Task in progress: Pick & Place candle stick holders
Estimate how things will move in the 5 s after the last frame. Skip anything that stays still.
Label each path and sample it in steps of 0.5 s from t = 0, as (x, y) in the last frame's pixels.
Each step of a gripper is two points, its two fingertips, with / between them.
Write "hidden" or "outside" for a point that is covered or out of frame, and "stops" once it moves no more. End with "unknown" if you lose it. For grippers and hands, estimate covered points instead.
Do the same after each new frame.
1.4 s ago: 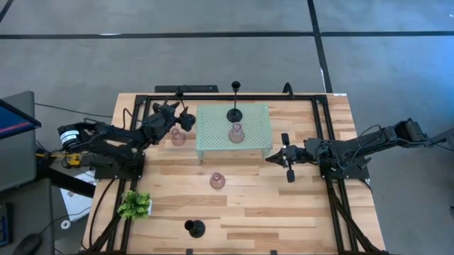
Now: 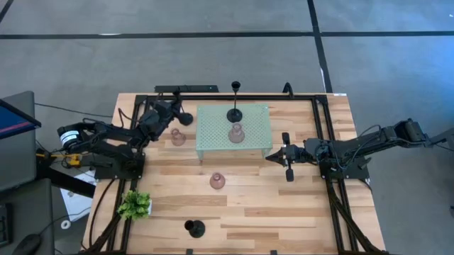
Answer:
tall black candlestick holder: (182, 107) (181, 102) (187, 99) (205, 106) (212, 108) stops
robot's left gripper: (182, 98)/(182, 98) (177, 94)/(177, 94) (188, 91)/(189, 91) (208, 97)/(208, 97) (215, 98)/(215, 98) (215, 96)/(216, 98) (213, 94)/(215, 97) (213, 94)/(215, 96) (213, 92)/(215, 96) (211, 89)/(218, 99) (202, 92)/(209, 102)

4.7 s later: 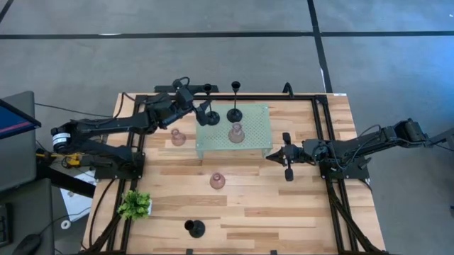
robot's left gripper: (206, 86)/(213, 97) (199, 98)/(205, 110) (200, 131)/(202, 141) (185, 141)/(185, 143) (176, 134)/(177, 135) (170, 137)/(170, 137) (166, 139)/(166, 139) (169, 145)/(169, 145) (167, 143)/(170, 144) (167, 136)/(176, 141) (166, 135)/(177, 141)

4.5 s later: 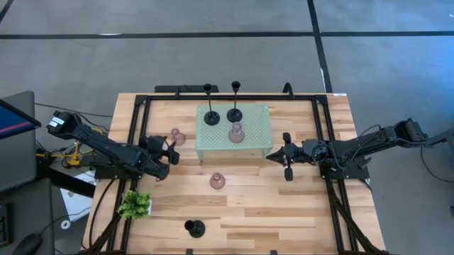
pink glass candlestick holder: (178, 137) (178, 137) (178, 137) (178, 137) (177, 137) (174, 135) (172, 133) (173, 133) (172, 130) (176, 121) (197, 139)
robot's left gripper: (167, 136)/(176, 141) (166, 135)/(177, 141) (166, 132)/(178, 138) (170, 130)/(181, 136) (170, 128)/(182, 133) (168, 125)/(177, 128) (170, 125)/(175, 126) (174, 125)/(179, 128) (172, 122)/(177, 124) (176, 113)/(181, 116) (199, 128)/(203, 133)

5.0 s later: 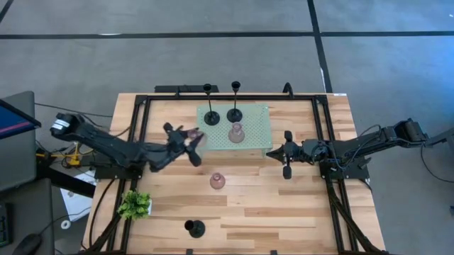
pink glass candlestick holder: (197, 139) (207, 137) (214, 135) stops
robot's left gripper: (199, 128)/(203, 133) (216, 126)/(221, 131) (216, 126)/(220, 131) (216, 125)/(220, 129) (215, 124)/(221, 129) (213, 122)/(220, 129) (210, 119)/(220, 128) (208, 118)/(221, 129) (208, 124)/(217, 138) (201, 157)/(202, 168) (191, 195)/(191, 196)

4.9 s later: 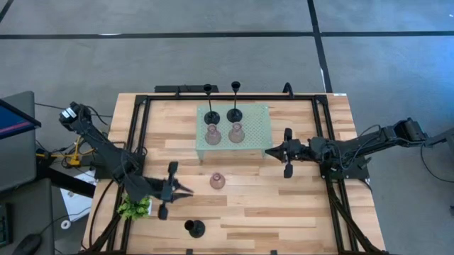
tall black candlestick holder: (194, 228) (194, 228) (194, 228) (194, 228) (194, 228) (194, 228) (196, 229) (196, 230) (197, 229) (206, 211) (214, 191)
robot's left gripper: (194, 192)/(193, 194) (185, 210)/(184, 210) (185, 210)/(184, 210) (191, 215)/(191, 215) (192, 220)/(192, 220) (193, 219)/(190, 222) (201, 226)/(195, 232) (199, 231)/(195, 235) (199, 233)/(198, 235) (212, 214)/(212, 215) (217, 195)/(217, 195)

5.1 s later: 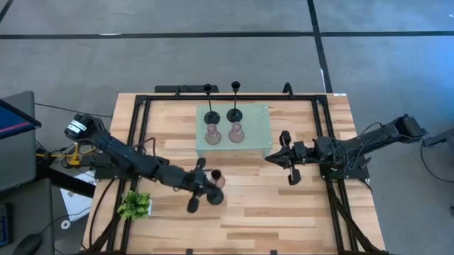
tall black candlestick holder: (216, 188) (225, 169) (224, 170) (225, 170) (228, 169) (232, 168) (239, 160) (249, 142) (258, 123) (257, 109) (255, 101)
robot's left gripper: (220, 189)/(220, 190) (229, 170)/(229, 171) (228, 171)/(228, 172) (228, 171)/(228, 171) (231, 170)/(231, 170) (232, 169)/(232, 171) (231, 167)/(230, 173) (208, 176)/(207, 181) (199, 186)/(198, 188) stops
robot's right gripper: (265, 159)/(265, 159) (247, 164)/(247, 164) (227, 167)/(226, 158) (225, 169)/(224, 161) (225, 167)/(224, 164) (225, 167)/(225, 167) (237, 163)/(237, 163) (253, 149)/(253, 149) (259, 120)/(259, 120) (259, 96)/(259, 96) (254, 92)/(254, 92)

